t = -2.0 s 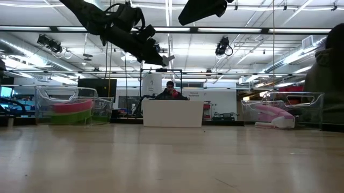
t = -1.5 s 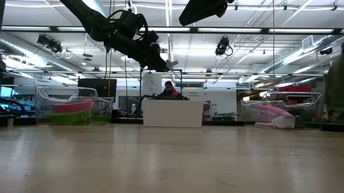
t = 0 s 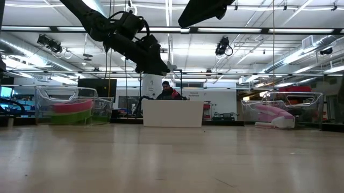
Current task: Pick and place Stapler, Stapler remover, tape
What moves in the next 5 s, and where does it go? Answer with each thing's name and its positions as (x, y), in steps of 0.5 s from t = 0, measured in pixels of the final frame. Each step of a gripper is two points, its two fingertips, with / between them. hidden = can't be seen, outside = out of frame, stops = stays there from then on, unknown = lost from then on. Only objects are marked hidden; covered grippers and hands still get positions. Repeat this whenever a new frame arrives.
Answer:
grey-white staple remover: (170, 67) (168, 74) (166, 82) (162, 93) (161, 95) hidden hidden hidden hidden hidden hidden
white rectangular box: (173, 114) (173, 114) (173, 114) (173, 114) (168, 113) (162, 113) stops
robot's left gripper: (166, 71)/(170, 68) (164, 75)/(171, 71) (159, 90)/(168, 84) (159, 96)/(164, 93) (149, 102)/(159, 100) (157, 99)/(166, 94) (161, 94)/(167, 92) (156, 96)/(166, 92) (141, 94)/(147, 92) (131, 98)/(137, 96) (141, 93)/(147, 91)
robot's right gripper: (180, 23)/(181, 26) (180, 24)/(181, 26) (180, 24)/(181, 26) (180, 24)/(181, 26) (180, 24)/(181, 26) (180, 24)/(181, 26) (180, 24)/(181, 26) (179, 27)/(180, 29) (181, 41)/(182, 42) stops

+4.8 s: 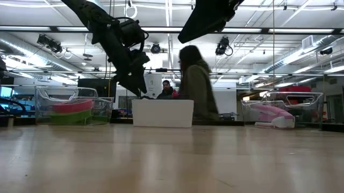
white rectangular box: (163, 113) (163, 113) (168, 113) (174, 113) (179, 114) stops
robot's left gripper: (141, 94)/(146, 91) (133, 95)/(139, 95) (134, 104)/(142, 102) (146, 105)/(154, 100) (149, 101)/(156, 97) (147, 85)/(151, 78) (159, 62)/(155, 54) (155, 62)/(148, 59) (149, 70)/(144, 66) (149, 62)/(145, 57) outside
robot's right gripper: (179, 39)/(181, 41) (179, 39)/(180, 41) (179, 38)/(180, 40) (179, 38)/(180, 40) (179, 38)/(180, 40) (180, 39)/(181, 41) (176, 63)/(177, 64) (179, 62)/(180, 65) (181, 64)/(182, 66) (182, 63)/(182, 65) (226, 53)/(224, 56)

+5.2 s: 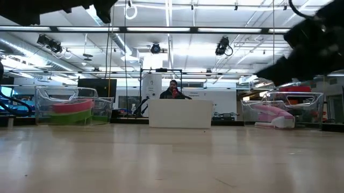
robot's left gripper: outside outside outside outside outside outside (91, 19)/(85, 10) (94, 38)/(88, 31) (93, 51)/(86, 45) (93, 48)/(85, 42) (93, 47)/(85, 41)
robot's right gripper: (253, 67)/(250, 69) (271, 72)/(268, 73) (278, 20)/(274, 24) (287, 2)/(283, 7) (287, 2)/(283, 7) (277, 29)/(274, 31) stops

